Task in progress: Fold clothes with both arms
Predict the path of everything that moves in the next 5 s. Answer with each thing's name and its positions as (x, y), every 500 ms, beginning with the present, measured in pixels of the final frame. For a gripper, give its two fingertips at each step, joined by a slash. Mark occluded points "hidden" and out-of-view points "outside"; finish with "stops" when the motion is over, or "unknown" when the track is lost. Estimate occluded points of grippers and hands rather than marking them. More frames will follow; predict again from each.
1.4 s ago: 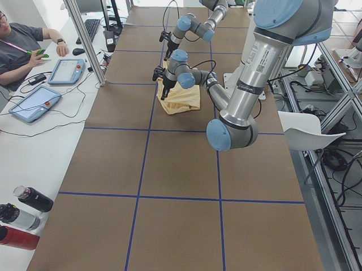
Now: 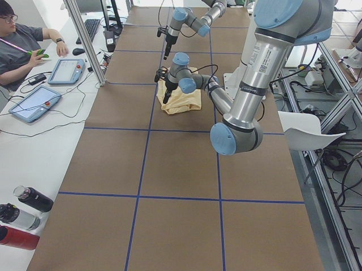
yellow shirt: (179, 90) (179, 90) (178, 89) (178, 89) (178, 89) (172, 94) (165, 99) (159, 101) (154, 102) stops
robot's left gripper: (164, 103)/(168, 93) (180, 108)/(183, 97) (192, 108)/(194, 97) (196, 109)/(196, 103) (196, 108)/(196, 108) (185, 110)/(185, 110) (155, 117)/(155, 117) (128, 110)/(128, 110) (120, 107)/(121, 105) (118, 114)/(126, 105) (121, 115)/(128, 106)
robot's right gripper: (165, 61)/(167, 54) (170, 53)/(171, 47) (170, 53)/(171, 47) (170, 53)/(171, 47) (170, 53)/(171, 47) (171, 54)/(171, 48) (171, 54)/(171, 49) (171, 55)/(172, 49) (172, 56)/(172, 50) (166, 68)/(168, 62) (165, 80)/(168, 74)

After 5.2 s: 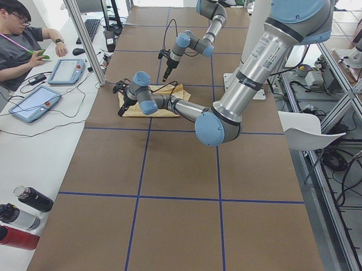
yellow shirt: (154, 101) (154, 101) (154, 101) (154, 101) (158, 98) (162, 94) (166, 90) (170, 88) stops
robot's right gripper: (164, 82)/(167, 78) (166, 86)/(168, 82) (167, 87)/(169, 84) (168, 86)/(168, 85) (168, 86)/(168, 86) (171, 82)/(171, 82) (178, 73)/(178, 73) (182, 72)/(182, 72) (183, 74)/(183, 72) (180, 78)/(181, 72) (179, 83)/(179, 78)

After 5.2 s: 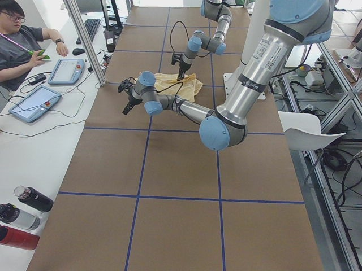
robot's left gripper: (125, 114)/(133, 104) (126, 114)/(133, 104) (126, 114)/(134, 104) (127, 114)/(135, 104) (128, 114)/(135, 104) (128, 114)/(135, 104) (128, 114)/(135, 105) (128, 114)/(135, 104) (128, 114)/(135, 104) (137, 109)/(144, 98) (169, 104)/(173, 93)
robot's right gripper: (179, 82)/(179, 79) (180, 81)/(180, 80) (179, 77)/(179, 77) (181, 71)/(181, 71) (181, 73)/(181, 67) (187, 76)/(187, 69) (188, 76)/(188, 73) (188, 72)/(188, 72) (189, 71)/(189, 70) (190, 69)/(190, 63) (190, 68)/(190, 61)

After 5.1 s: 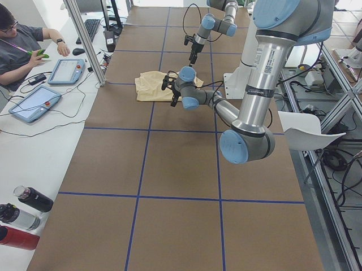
robot's left gripper: (172, 104)/(176, 92) (188, 104)/(189, 92) (193, 102)/(193, 92) (194, 101)/(194, 92) (194, 101)/(194, 92) (194, 100)/(194, 93) (194, 97)/(194, 96) stops
robot's right gripper: (190, 68)/(190, 61) (190, 68)/(190, 61) (190, 68)/(190, 61) (190, 68)/(190, 61) (190, 68)/(190, 61) (190, 68)/(190, 61) (191, 69)/(191, 62) (191, 73)/(194, 68) (189, 78)/(193, 73) (189, 81)/(193, 75) (190, 81)/(193, 77)

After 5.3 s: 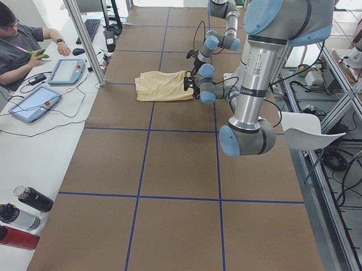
yellow shirt: (169, 86) (173, 85) (177, 83) (181, 82) (181, 83) (182, 84) (179, 85) (176, 85) stops
robot's left gripper: (194, 96)/(194, 95) (194, 95)/(194, 95) (196, 90)/(196, 90) (210, 84)/(210, 83) (216, 80)/(216, 79) (205, 79)/(205, 78) (192, 78)/(192, 77) (177, 84)/(177, 83) (171, 90)/(171, 90) (170, 93)/(170, 92) (168, 94)/(169, 90)
robot's right gripper: (191, 80)/(191, 79) (191, 79)/(191, 78) (195, 74)/(195, 74) (208, 69)/(208, 68) (207, 66)/(207, 66) (198, 65)/(198, 65) (187, 64)/(187, 64) (178, 65)/(178, 65) (172, 69)/(172, 69) (169, 72)/(169, 72) (166, 70)/(166, 69)

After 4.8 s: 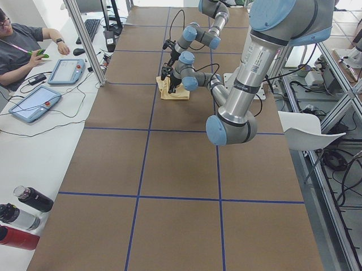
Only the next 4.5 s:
robot's left gripper: (169, 92)/(169, 92) (167, 94)/(169, 85) (164, 92)/(168, 81) (164, 92)/(168, 81) (164, 91)/(168, 80) (164, 91)/(168, 80) (165, 90)/(169, 79) (168, 90)/(173, 79) (164, 104)/(170, 93) (160, 138)/(167, 124)
robot's right gripper: (167, 71)/(167, 71) (164, 70)/(166, 66) (171, 74)/(173, 67) (176, 78)/(177, 75) (163, 77)/(163, 77) (152, 77)/(152, 77) (151, 75)/(152, 74) (159, 57)/(161, 50) (171, 32)/(171, 25) (180, 9)/(179, 4)

